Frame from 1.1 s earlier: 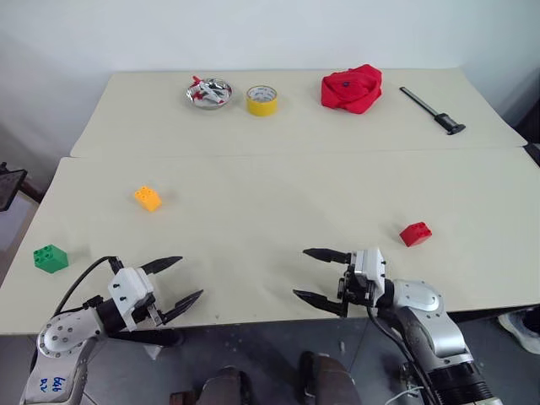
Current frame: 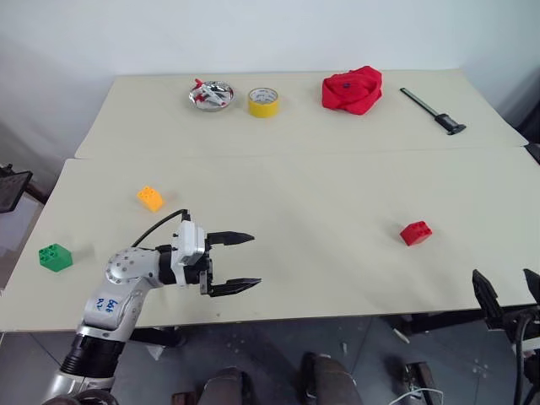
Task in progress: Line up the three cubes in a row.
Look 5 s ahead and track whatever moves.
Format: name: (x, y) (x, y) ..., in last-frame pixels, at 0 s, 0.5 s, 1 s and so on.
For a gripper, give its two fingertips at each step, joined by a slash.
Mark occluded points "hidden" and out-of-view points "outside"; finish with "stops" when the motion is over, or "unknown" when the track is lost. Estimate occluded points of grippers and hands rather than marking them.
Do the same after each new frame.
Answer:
red cube block: (415, 233) (385, 235) (347, 237) (312, 243) (297, 254) stops
green cube block: (57, 256) (57, 256) (57, 256) (57, 256) (57, 256) (57, 256) (57, 256) (57, 252) (177, 222) (260, 252) (243, 255)
left gripper: (255, 238)/(262, 280) (248, 236)/(257, 276) (238, 238)/(249, 277) (227, 240)/(241, 278) (171, 244)/(196, 271) (71, 256)/(113, 259) (3, 282)/(51, 262) (40, 253)/(73, 243) (171, 215)/(191, 229) (262, 243)/(268, 263) (246, 244)/(251, 267)
right gripper: (525, 269)/(475, 270) (451, 246)/(416, 255) (376, 235)/(357, 250) (310, 230)/(306, 250) (303, 233)/(304, 262) (314, 222)/(314, 265) (304, 226)/(306, 274) (295, 234)/(298, 283) (333, 236)/(327, 279) (357, 246)/(344, 286) (361, 247)/(350, 288)

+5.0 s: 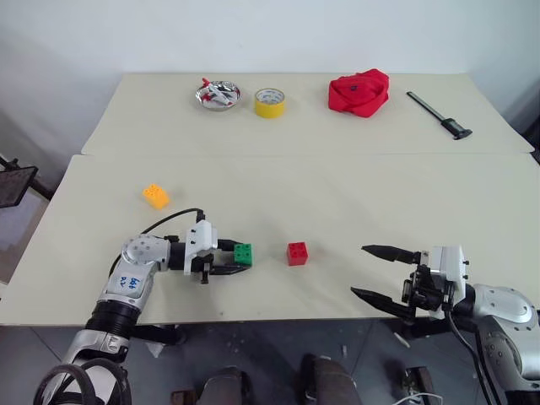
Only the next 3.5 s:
orange cube block: (154, 197) (154, 197) (152, 197) (151, 197) (155, 202) (180, 232) (198, 254) (197, 255)
left gripper: (246, 244)/(251, 267) (192, 242)/(202, 274) (152, 222)/(176, 248) (146, 193)/(172, 212) (150, 191)/(170, 202) (181, 220)/(189, 237) (196, 239)/(196, 266) (179, 236)/(180, 273)
right gripper: (361, 247)/(350, 288) (345, 243)/(338, 284) (337, 222)/(327, 264) (331, 212)/(319, 254) (329, 209)/(315, 251) (332, 214)/(318, 256) (336, 224)/(326, 266) (339, 228)/(332, 270)

